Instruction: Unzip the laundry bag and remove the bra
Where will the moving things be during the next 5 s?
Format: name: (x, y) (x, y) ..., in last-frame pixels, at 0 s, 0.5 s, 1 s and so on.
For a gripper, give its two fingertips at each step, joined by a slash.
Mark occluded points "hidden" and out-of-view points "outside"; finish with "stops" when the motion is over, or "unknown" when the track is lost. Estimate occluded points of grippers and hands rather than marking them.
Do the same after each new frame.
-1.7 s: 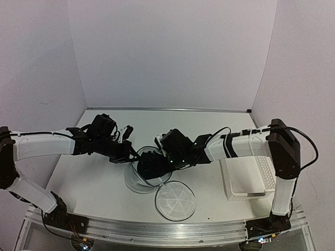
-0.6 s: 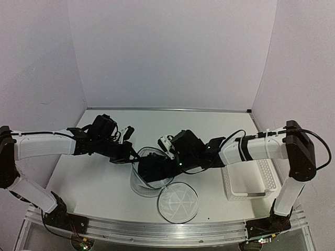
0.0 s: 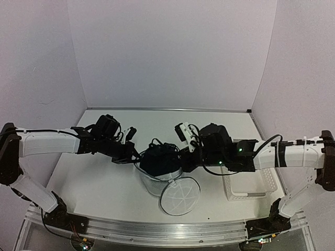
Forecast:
white mesh laundry bag: (167, 183) (171, 179) (173, 175) (172, 176) (166, 185) (161, 187) stops
navy lace bra: (160, 159) (174, 134) (187, 116) (183, 127) (163, 156) (158, 169) (160, 170) (160, 170) (160, 171) (160, 170) (163, 164)
black bra: (160, 164) (170, 156) (177, 150) (175, 155) (165, 168) (163, 172) (165, 172) stops
robot's right gripper: (171, 158)/(172, 157) (183, 136)/(184, 136) (209, 114)/(210, 114) (193, 129)/(194, 129) (175, 156)/(176, 155) (168, 169)/(172, 168) (172, 163)/(181, 161) (178, 177)/(187, 177) (164, 179)/(174, 182) (166, 179)/(171, 181) (168, 174)/(169, 174)

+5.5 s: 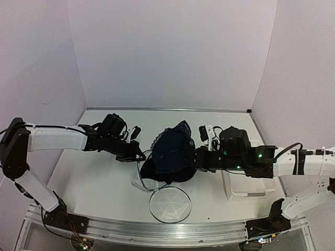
navy lace bra: (173, 149) (200, 134) (227, 130) (242, 145) (243, 157) (242, 164) (242, 166) (243, 166) (242, 166) (240, 164) (228, 156)
white plastic basket: (247, 169) (247, 169) (247, 169) (247, 169) (247, 169) (247, 169) (247, 169) (247, 169) (246, 169) (244, 168) (231, 160)
robot's right gripper: (183, 159)/(184, 159) (209, 140)/(210, 140) (238, 138)/(239, 138) (249, 154)/(250, 155) (249, 168)/(249, 168) (245, 166)/(250, 172) (251, 147)/(258, 155) (231, 156)/(240, 160) (222, 161)/(230, 162) (222, 159)/(223, 159) (212, 153)/(213, 153)

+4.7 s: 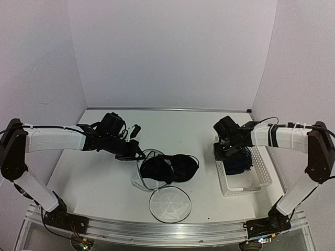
navy lace bra: (237, 161) (219, 152) (209, 146) (206, 144) stops
black bra: (170, 168) (169, 168) (168, 168) (165, 168) (162, 168) (161, 168) (160, 166) (165, 156) (175, 145) (191, 123) (206, 95)
white plastic basket: (241, 165) (223, 155) (213, 150) (210, 149) stops
robot's left gripper: (144, 157)/(144, 157) (144, 157)/(144, 157) (143, 157)/(143, 157) (138, 163)/(138, 163) (135, 163)/(135, 163) (134, 164)/(135, 164) (134, 164)/(135, 164) (134, 163)/(134, 163) (137, 163)/(137, 163) (140, 162)/(140, 162) (140, 162)/(141, 162)
robot's right gripper: (219, 156)/(220, 156) (201, 150)/(202, 150) (188, 147)/(193, 145) (186, 137)/(195, 134) (185, 158)/(196, 156) (181, 163)/(188, 162) (182, 157)/(182, 157) (187, 141)/(187, 140) (194, 124)/(194, 124) (204, 96)/(205, 96) (227, 63)/(228, 63)

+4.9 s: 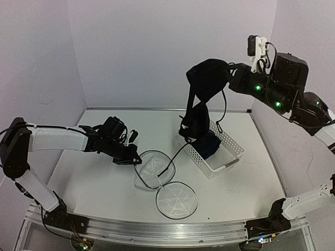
black bra: (203, 98) (224, 74) (238, 56) (234, 66) (228, 89) (226, 110) (220, 129) (214, 141) stops
robot's right gripper: (224, 68)/(225, 68) (245, 41)/(246, 41) (261, 18)/(262, 18) (255, 31)/(256, 32) (243, 59)/(244, 59) (242, 82)/(243, 82) (232, 106)/(233, 106) (216, 122)/(218, 122) (212, 122)/(218, 122) (217, 111)/(225, 112) (194, 150)/(203, 148)

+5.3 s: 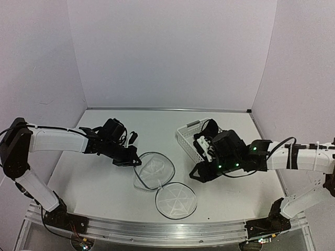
white mesh laundry bag: (165, 186) (164, 186) (162, 184) (159, 183) (157, 181) (147, 176) (137, 171) (133, 164) (136, 156) (141, 148) (140, 146)
robot's left gripper: (140, 163)/(140, 163) (139, 165)/(139, 165) (139, 164)/(139, 164) (138, 164)/(139, 164) (129, 151)/(139, 151) (122, 151)/(132, 150) (120, 176)/(129, 173) (124, 176)/(132, 172) (124, 177)/(129, 171) (123, 172)/(128, 168) (115, 144)/(125, 145)
robot's right gripper: (190, 176)/(198, 172) (188, 189)/(196, 186) (188, 192)/(193, 190) (189, 191)/(189, 191) (182, 186)/(183, 186) (169, 177)/(170, 177) (157, 169)/(157, 170) (147, 153)/(147, 153) (142, 137)/(142, 137) (143, 130)/(143, 130) (142, 136)/(143, 136)

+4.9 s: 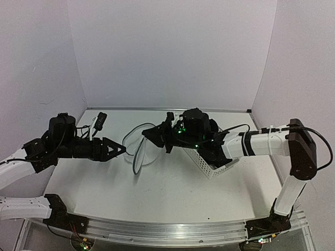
white mesh laundry bag: (141, 147) (138, 145) (137, 144) (138, 144) (139, 144) (142, 146) (152, 146) (157, 146) (153, 150) (154, 155) (153, 157)
robot's left gripper: (117, 149)/(125, 149) (116, 145)/(128, 149) (125, 155)/(138, 164) (127, 159)/(139, 167) (133, 159)/(133, 159) (130, 154)/(131, 154) (132, 138)/(132, 138) (136, 139)/(136, 139) (136, 143)/(137, 144) (135, 149)/(136, 149) (136, 151)/(136, 152)
robot's right gripper: (143, 133)/(143, 134) (141, 136)/(141, 136) (140, 137)/(140, 138) (140, 137)/(140, 137) (140, 137)/(140, 137) (142, 136)/(144, 140) (157, 138)/(163, 145) (171, 159)/(180, 156) (161, 168)/(170, 156) (155, 176)/(165, 161) (163, 177)/(172, 162)

